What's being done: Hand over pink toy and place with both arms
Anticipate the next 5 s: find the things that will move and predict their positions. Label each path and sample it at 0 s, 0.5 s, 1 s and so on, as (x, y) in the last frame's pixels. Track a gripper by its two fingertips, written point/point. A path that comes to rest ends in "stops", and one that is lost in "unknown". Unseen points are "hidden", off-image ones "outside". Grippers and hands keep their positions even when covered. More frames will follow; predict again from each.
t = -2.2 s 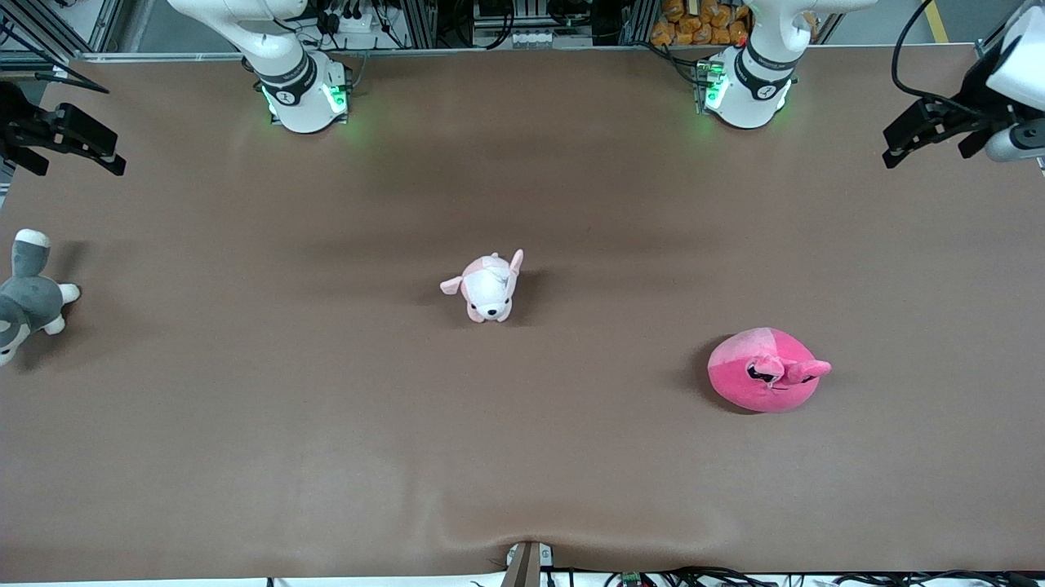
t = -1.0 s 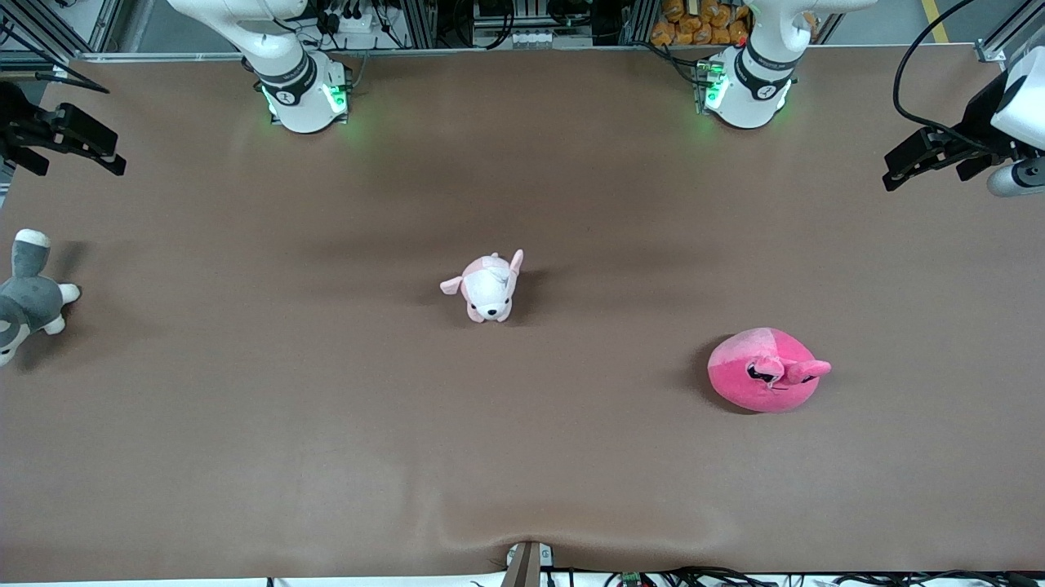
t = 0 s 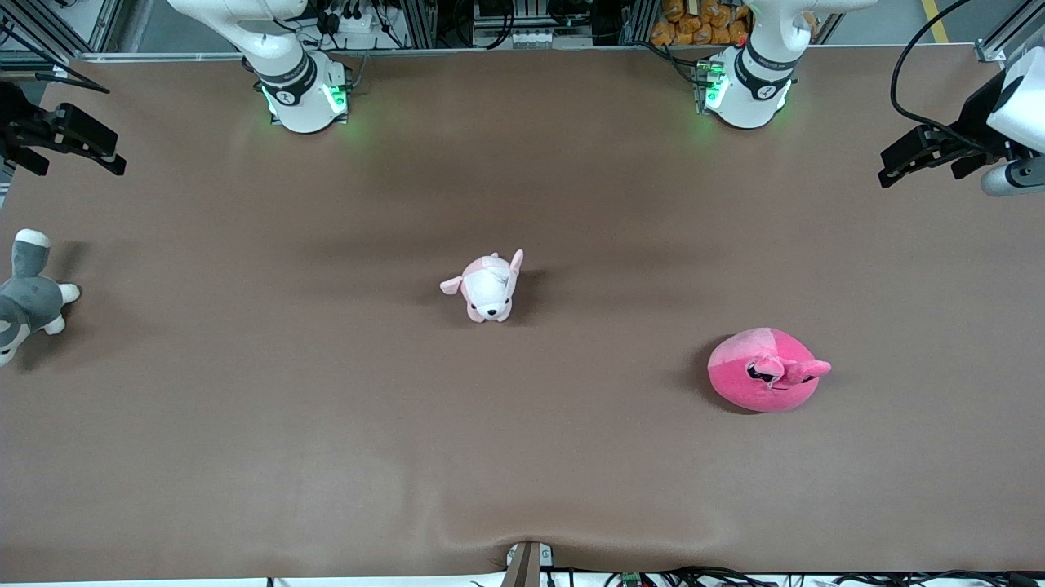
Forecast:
round pink plush toy: (766, 370) (766, 370) (766, 370) (766, 370) (766, 370) (766, 370) (766, 370) (765, 371) (764, 372) (745, 359) (722, 343)
robot's left gripper: (886, 184)/(954, 175) (886, 188)/(953, 179) (883, 209)/(945, 195) (872, 250)/(920, 219) (849, 304)/(870, 255) (844, 338)/(850, 284) (846, 375)/(834, 321) (830, 400)/(813, 350) (821, 398)/(808, 360) (811, 376)/(809, 370) (785, 343)/(784, 337)

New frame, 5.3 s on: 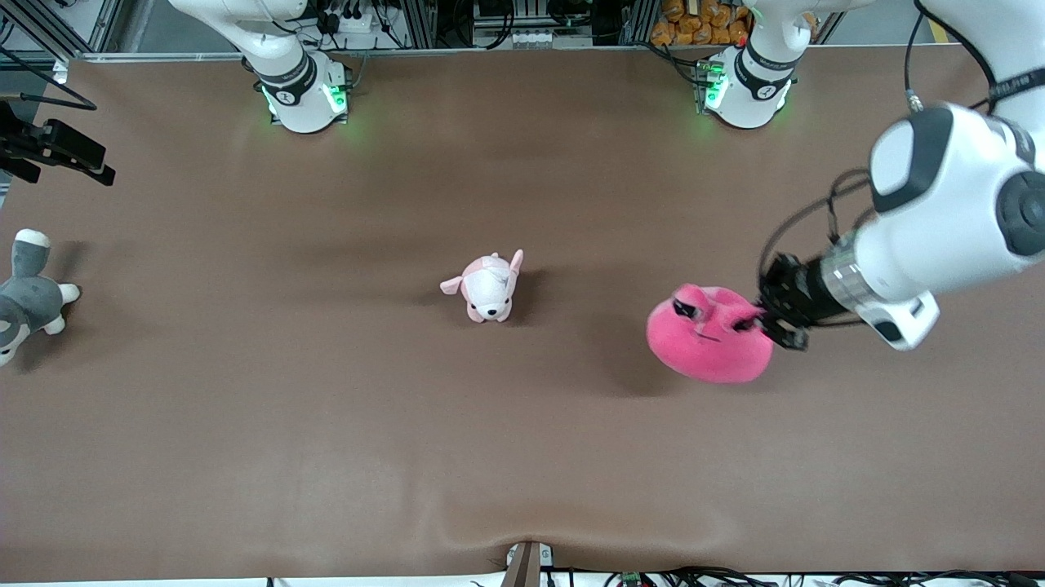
round pink plush toy: (710, 334) (619, 292) (528, 250) (474, 240) (486, 228) (482, 238) (403, 281) (335, 311) (280, 320) (238, 329) (235, 332)
robot's left gripper: (749, 315)/(748, 309) (636, 241)/(636, 235) (556, 210)/(554, 203) (489, 197)/(486, 190) (475, 197)/(473, 190) (475, 202)/(473, 195) (480, 216)/(470, 188) (597, 257)/(580, 194) (672, 234)/(690, 178) (769, 248)/(816, 209) (839, 261)/(892, 231)
robot's right gripper: (40, 176)/(109, 178) (102, 171)/(153, 184) (251, 149)/(273, 189) (415, 163)/(432, 214) (432, 219)/(436, 239) (435, 250)/(436, 255) (355, 289)/(355, 293) (276, 316)/(276, 320) (212, 328)/(213, 332) (184, 311)/(186, 324) (133, 282)/(147, 330)

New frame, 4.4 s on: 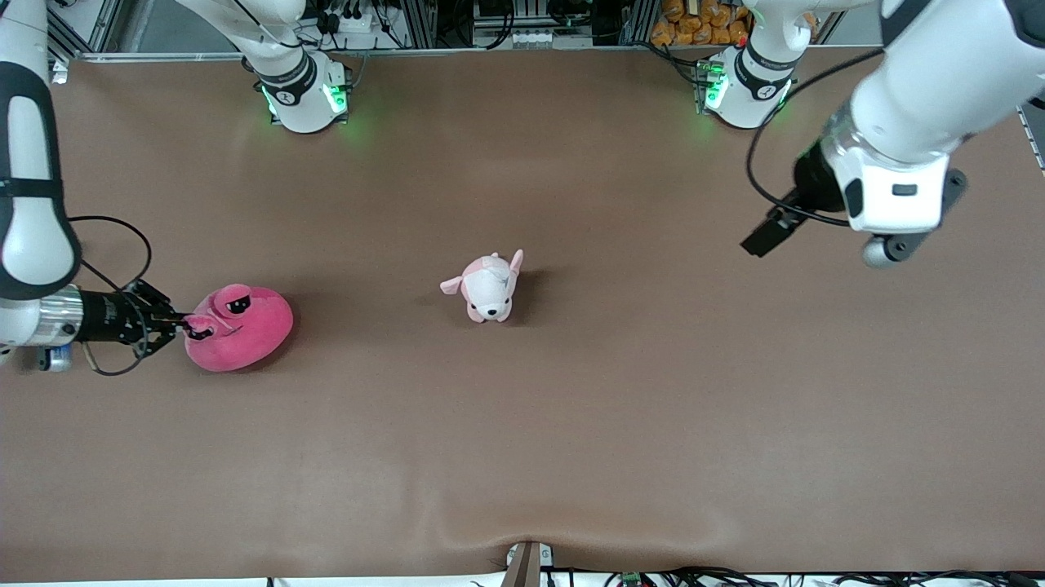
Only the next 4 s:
robot's left gripper: (754, 244)/(796, 201) (821, 259)/(873, 226) (884, 262)/(942, 239) (903, 246)/(966, 226) (873, 189)/(936, 173) (860, 161)/(927, 154) (882, 157)/(953, 155) (884, 158)/(955, 155) (895, 157)/(965, 153)
robot's right gripper: (190, 319)/(191, 324) (153, 293)/(162, 334) (64, 205)/(99, 241) (4, 162)/(67, 169) (24, 165)/(92, 164) (17, 167)/(86, 167) stops

